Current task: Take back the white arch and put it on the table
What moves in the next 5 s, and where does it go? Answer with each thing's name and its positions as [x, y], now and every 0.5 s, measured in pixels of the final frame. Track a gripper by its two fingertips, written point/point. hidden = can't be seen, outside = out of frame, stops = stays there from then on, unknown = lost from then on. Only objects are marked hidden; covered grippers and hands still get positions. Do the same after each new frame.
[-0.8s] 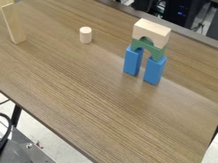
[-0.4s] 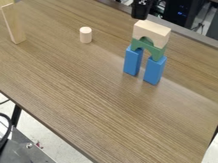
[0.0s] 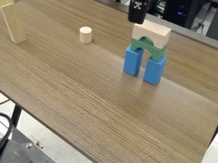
white wooden arch block: [151, 33] [151, 33] [152, 32] [153, 31] [155, 27] [147, 17] [134, 14] [125, 26] [120, 31] [119, 32] [119, 32]
black robot gripper: [136, 22]/[149, 11] [143, 27]/[154, 14] [150, 32]/[157, 22] [155, 34]/[159, 26] [158, 29]/[161, 21] [151, 19]/[151, 12] [140, 15]/[134, 9] [131, 27]/[124, 20] [127, 32]/[119, 24] [127, 35]/[115, 24] [126, 31]/[114, 19]

